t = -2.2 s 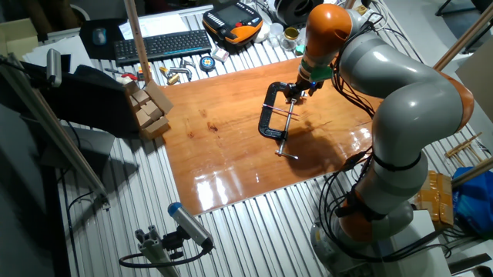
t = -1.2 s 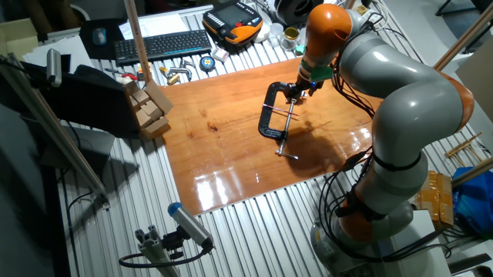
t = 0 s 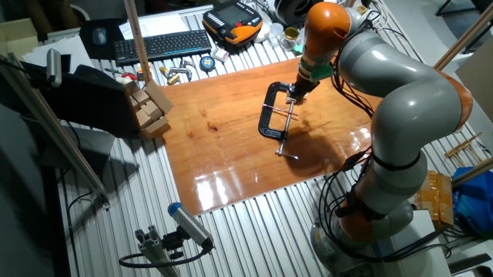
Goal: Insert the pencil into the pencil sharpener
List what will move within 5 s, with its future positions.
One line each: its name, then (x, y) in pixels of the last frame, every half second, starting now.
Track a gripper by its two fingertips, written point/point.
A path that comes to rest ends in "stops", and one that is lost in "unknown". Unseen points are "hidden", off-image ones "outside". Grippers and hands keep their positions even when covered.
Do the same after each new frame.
gripper: (295, 100)/(299, 99) (297, 99)/(297, 99) (297, 100)/(297, 100) (294, 102)/(294, 102) (291, 106)/(291, 106) (289, 107)/(289, 107) stops

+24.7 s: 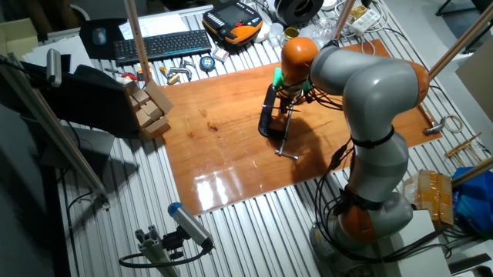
red pencil: (282, 109) (277, 105) (275, 104) (273, 102) (272, 102) (272, 102) (272, 102) (272, 102) (269, 100) (267, 97) (266, 94)
gripper: (280, 109)/(280, 111) (277, 107)/(277, 108) (275, 105)/(275, 107) (274, 104)/(274, 105) (273, 103)/(273, 104) (273, 103)/(273, 104) (273, 103)/(273, 104) (273, 103)/(273, 104) (271, 102)/(271, 103) (267, 98)/(267, 100) (266, 95)/(265, 97)

